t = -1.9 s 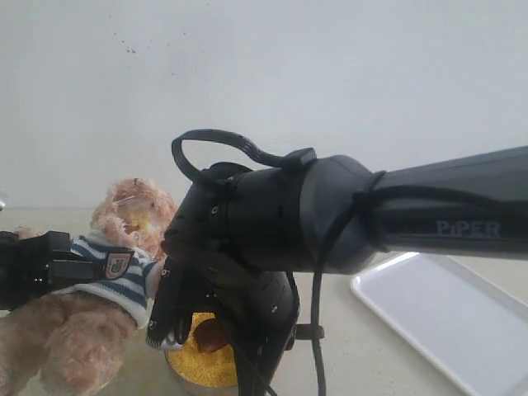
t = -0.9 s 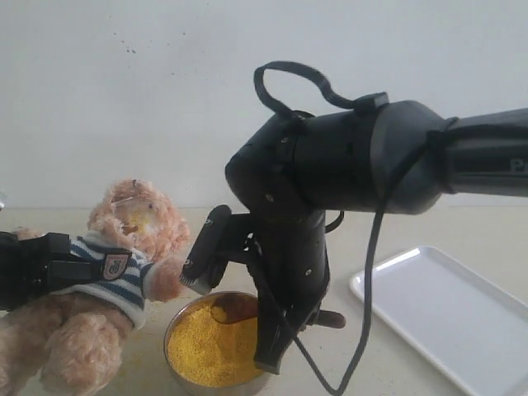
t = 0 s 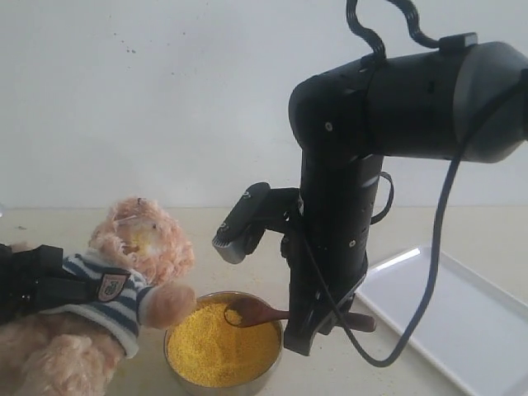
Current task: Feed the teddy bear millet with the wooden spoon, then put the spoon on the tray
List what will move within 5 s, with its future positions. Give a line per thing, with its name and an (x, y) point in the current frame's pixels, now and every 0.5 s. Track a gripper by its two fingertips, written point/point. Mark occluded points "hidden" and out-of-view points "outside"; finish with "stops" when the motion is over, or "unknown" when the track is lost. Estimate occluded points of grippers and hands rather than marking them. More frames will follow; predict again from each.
teddy bear in striped shirt: (89, 310) (84, 318) (82, 318) (91, 320) (91, 314) (92, 314) (97, 321) stops
dark wooden spoon: (294, 316) (290, 322) (290, 321) (298, 299) (284, 278) (285, 244) (218, 196) (197, 236) (194, 229) (208, 238) (214, 230)
robot's left gripper: (80, 304)/(95, 295) (67, 316)/(83, 308) (67, 314)/(83, 306) (79, 325)/(94, 313) (80, 318)/(95, 306) (83, 319)/(97, 306) (87, 327)/(101, 315) stops
robot's right gripper: (319, 328)/(323, 316) (314, 333)/(319, 321) (313, 334)/(319, 321) (320, 313)/(325, 300) (307, 292)/(312, 280) (310, 259)/(316, 247) (245, 215)/(253, 205) (221, 257)/(228, 245) (218, 246)/(224, 232) (232, 249)/(238, 235) (239, 242)/(245, 228)

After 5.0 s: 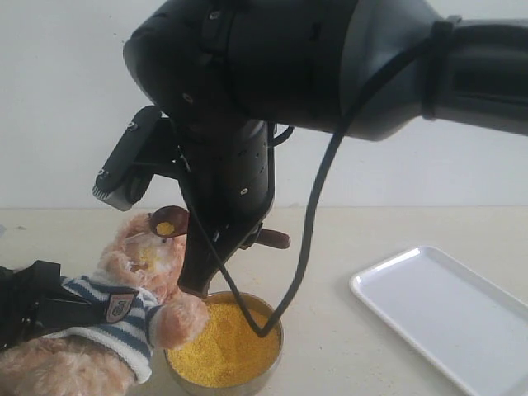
teddy bear in striped shirt: (97, 321) (97, 321) (97, 321) (96, 316) (93, 300) (90, 285) (91, 277) stops
dark wooden spoon: (214, 230) (188, 232) hidden hidden hidden (310, 254) (299, 278) (280, 319) (279, 328) (280, 312) (251, 305)
robot's left gripper: (89, 327)/(103, 315) (89, 327)/(103, 315) (89, 329)/(103, 317) (91, 323)/(104, 310) (95, 298)/(107, 285) (84, 280)/(97, 267) (76, 262)/(90, 249) (87, 272)/(100, 259) stops
robot's right gripper: (239, 242)/(245, 228) (213, 244)/(217, 228) (224, 257)/(225, 241) (201, 219)/(204, 203) (261, 233)/(268, 219) (335, 256)/(342, 244) (297, 320)/(300, 307) (288, 347)/(292, 334) (302, 342)/(306, 328) (304, 315)/(307, 301) (262, 313)/(264, 297)

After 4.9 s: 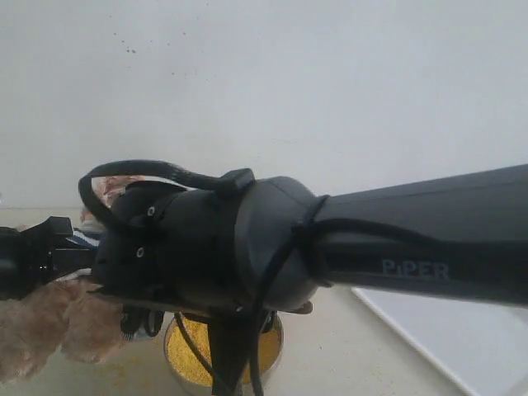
dark wooden spoon: (251, 305) hidden hidden (338, 246) (441, 264) (432, 296) (429, 305) stops
robot's right gripper: (268, 310)/(270, 295) (275, 313)/(277, 298) (317, 306)/(318, 291) (353, 262)/(360, 251) (446, 282)/(456, 280) (437, 320)/(447, 319) (429, 324)/(456, 321) (455, 255)/(485, 251) outside outside outside

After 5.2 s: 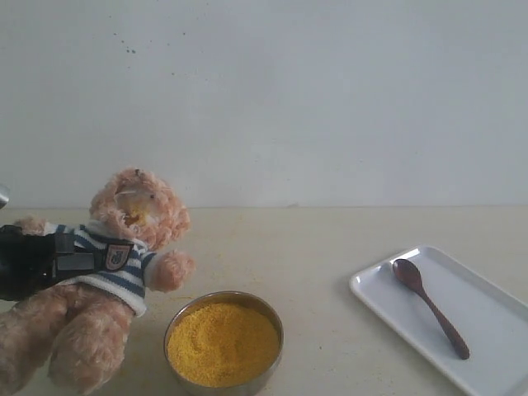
teddy bear in striped shirt: (96, 282) (96, 282) (95, 283) (95, 283) (97, 285) (103, 289) (109, 293) (115, 303) stops
robot's left gripper: (88, 269)/(102, 262) (88, 269)/(102, 262) (88, 268)/(102, 262) (88, 268)/(102, 262) (88, 267)/(102, 263) (93, 253)/(106, 249) (80, 259)/(105, 255) (85, 296)/(130, 285) outside/(49, 203) outside outside

